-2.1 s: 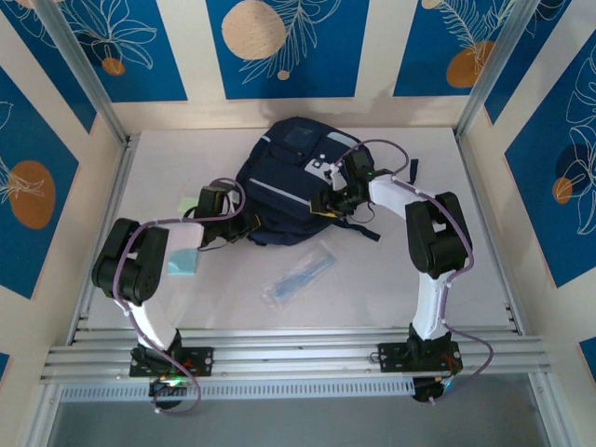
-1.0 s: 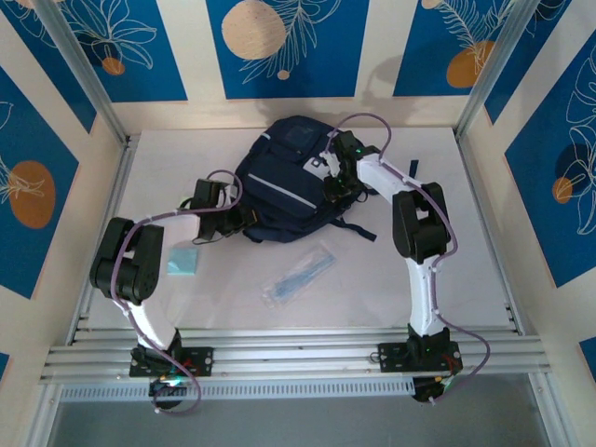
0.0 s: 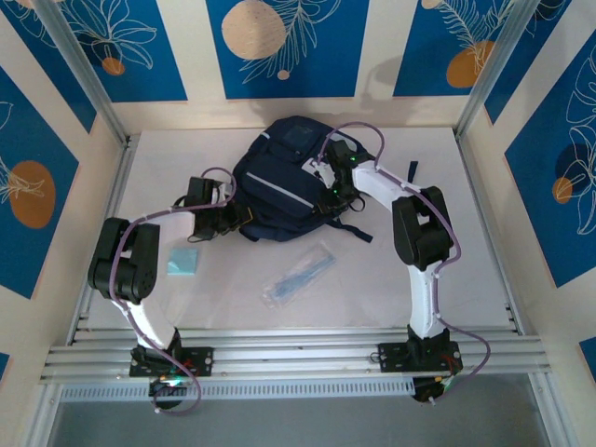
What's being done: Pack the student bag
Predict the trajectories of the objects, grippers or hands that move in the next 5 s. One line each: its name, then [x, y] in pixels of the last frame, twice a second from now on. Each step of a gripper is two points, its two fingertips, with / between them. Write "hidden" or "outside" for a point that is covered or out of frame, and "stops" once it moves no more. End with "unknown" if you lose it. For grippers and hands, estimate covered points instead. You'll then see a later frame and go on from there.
navy blue backpack: [298, 179] [298, 179] [303, 179] [308, 178] [310, 178] [313, 178] [316, 179] [318, 179] [309, 178] stops
robot's left gripper: [250, 218]/[251, 216] [251, 218]/[252, 217] [258, 219]/[260, 217] [265, 218]/[267, 216] [271, 219]/[272, 217] [269, 222]/[279, 216] [271, 199]/[284, 197] [286, 217]/[296, 216] [293, 223]/[301, 222] [290, 207]/[301, 210] [293, 215]/[306, 219]
robot's right gripper: [325, 208]/[335, 204] [331, 217]/[332, 217] [317, 227]/[317, 227] [282, 223]/[282, 223] [274, 219]/[281, 221] [311, 212]/[329, 222] [327, 212]/[342, 230] [337, 193]/[351, 207] [334, 196]/[336, 197] [335, 174]/[335, 174] [335, 172]/[335, 172]

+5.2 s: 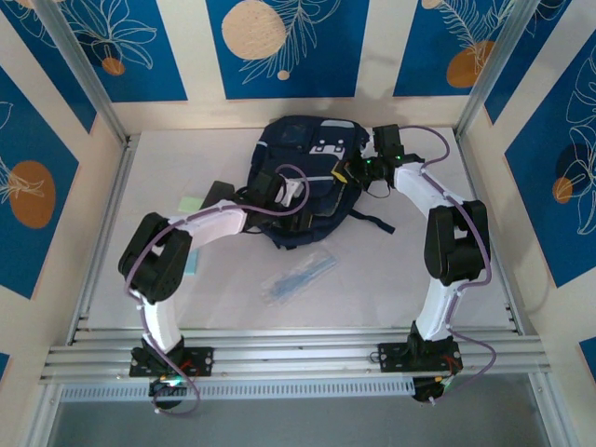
navy blue backpack: [307, 178] [308, 178] [310, 176] [312, 176] [312, 176] [314, 176] [318, 176] [324, 177] [332, 178] stops
robot's left gripper: [295, 217]/[309, 221] [295, 222]/[309, 224] [300, 215]/[314, 218] [318, 215]/[326, 217] [320, 214]/[320, 214] [329, 204]/[329, 204] [331, 204]/[331, 204] [323, 213]/[323, 213] [299, 207]/[299, 207] [307, 208]/[308, 208] [324, 198]/[324, 198]
robot's right gripper: [335, 171]/[335, 172] [337, 169]/[337, 170] [337, 164]/[337, 164] [339, 160]/[339, 161] [340, 161]/[340, 161] [344, 178]/[357, 200] [331, 202]/[339, 219] [353, 203]/[353, 204] [358, 203]/[358, 204] [361, 192]/[365, 197] [354, 210]/[368, 234]

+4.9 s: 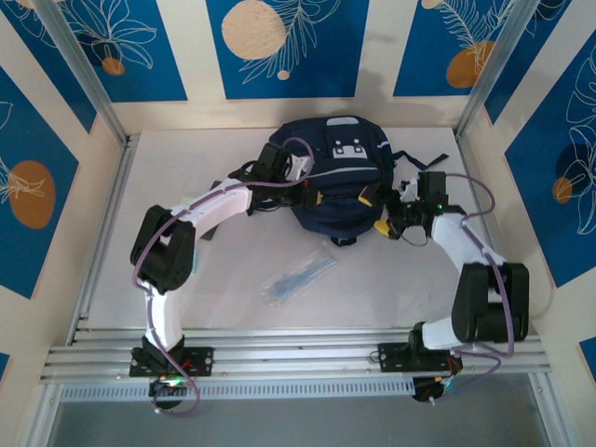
navy blue backpack: [335, 176] [335, 174] [334, 174] [331, 173] [325, 175] [321, 176] [321, 177] [320, 175] stops
black rectangular pencil case: [212, 210] [212, 210] [212, 210] [212, 210] [212, 210] [212, 210] [212, 210] [233, 203] [267, 194] [299, 202] [330, 212]
robot's left gripper: [320, 201]/[320, 201] [328, 201]/[328, 201] [304, 206]/[304, 206] [276, 187]/[276, 187] [247, 172]/[266, 176] [208, 196]/[238, 197] [198, 214]/[227, 213] [206, 217]/[224, 215] [266, 202]/[282, 203] [290, 208]/[305, 212] [317, 217]/[330, 225]
robot's right gripper: [360, 199]/[375, 222] [338, 214]/[348, 234] [345, 212]/[346, 214] [344, 214]/[345, 216] [336, 216]/[337, 218] [320, 209]/[339, 227] [322, 212]/[343, 230] [322, 211]/[343, 229] [314, 189]/[332, 204] [321, 185]/[340, 197] [329, 191]/[336, 196]

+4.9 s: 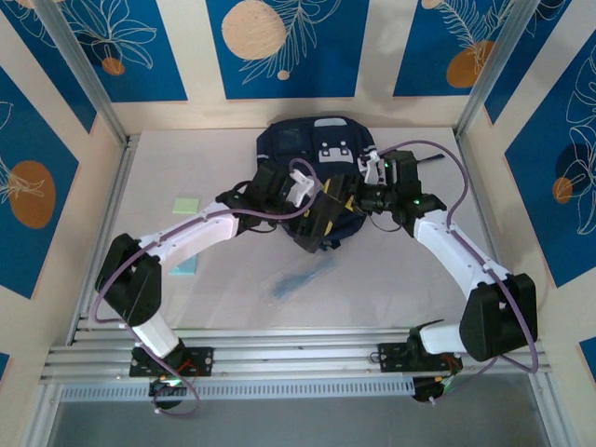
black rectangular pencil case: [325, 212] [349, 212] [373, 211] [391, 211] [387, 213] [369, 205] [335, 185] [318, 180] [317, 179] [312, 173] [307, 168]
robot's left gripper: [316, 219]/[329, 226] [310, 196]/[333, 213] [312, 194]/[329, 214] [325, 202]/[325, 202] [325, 175]/[325, 175] [322, 163]/[323, 163] [324, 166]/[324, 166] [312, 177]/[330, 189] [315, 181]/[321, 187] [322, 175]/[322, 175] [319, 166]/[319, 167]
robot's right gripper: [325, 189]/[336, 196] [361, 189]/[365, 194] [406, 197]/[409, 204] [409, 194]/[411, 200] [409, 193]/[412, 200] [382, 193]/[384, 200] [345, 172]/[346, 178] [332, 162]/[332, 168] [332, 162]/[332, 169] [326, 152]/[326, 158] [321, 146]/[321, 162]

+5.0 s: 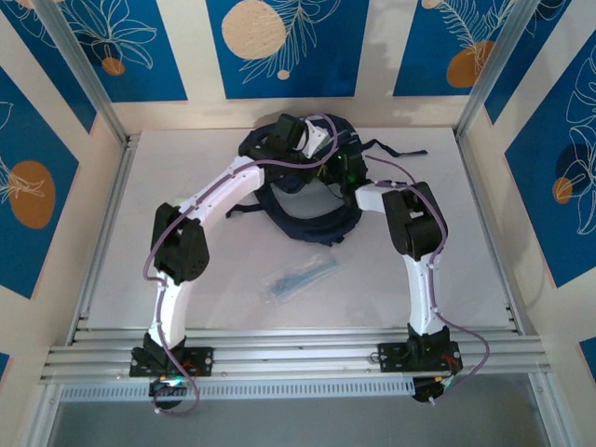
clear plastic packet with blue contents: [303, 277] [303, 277] [303, 277] [303, 277] [303, 277] [302, 278] [301, 281] [310, 278] [318, 263] [336, 245] [371, 227]
robot's left gripper: [319, 166]/[319, 167] [314, 164]/[314, 165] [292, 194]/[318, 205] [291, 243]/[314, 262] [292, 259]/[312, 281] [297, 266]/[312, 287] [300, 278]/[307, 289] [310, 278]/[310, 278] [322, 259]/[322, 259] [310, 225]/[332, 239] [315, 191]/[337, 211]
robot's right gripper: [321, 146]/[321, 162] [345, 163]/[348, 186] [361, 192]/[377, 214] [363, 198]/[379, 220] [364, 204]/[378, 227] [367, 202]/[381, 226] [367, 204]/[381, 227] [358, 225]/[370, 243] [336, 241]/[342, 248] [353, 232]/[353, 232] [410, 208]/[410, 209]

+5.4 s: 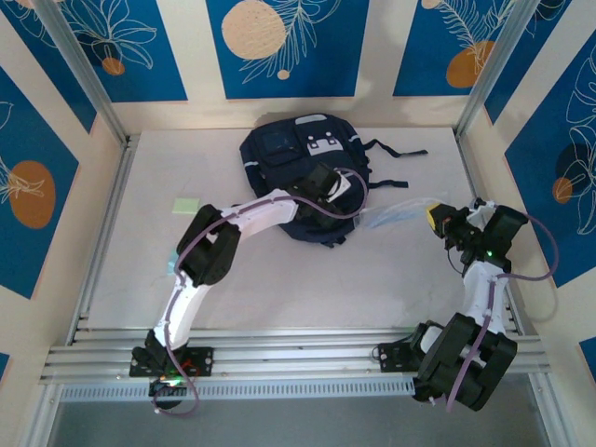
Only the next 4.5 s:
navy blue backpack: [306, 177] [306, 176] [306, 175] [307, 174] [310, 178] [314, 186] stops
clear plastic packet with blue contents: [399, 212] [399, 212] [399, 212] [390, 211] [385, 207] [360, 198] [332, 189] [320, 185] hidden hidden
robot's left gripper: [314, 189]/[333, 211] [316, 193]/[334, 214] [326, 202]/[326, 202] [325, 180]/[326, 180] [328, 180]/[329, 180] [333, 176]/[333, 176] [338, 168]/[338, 168] [336, 163]/[337, 163] [331, 163]/[339, 161] [266, 175]/[285, 170]
robot's right gripper: [428, 208]/[428, 209] [429, 208]/[429, 209] [427, 209]/[427, 210] [421, 205]/[421, 206] [412, 200]/[412, 200] [388, 191]/[388, 192] [342, 170]/[342, 171] [328, 156]/[330, 166] [366, 174]/[375, 190] [352, 200]/[369, 212]

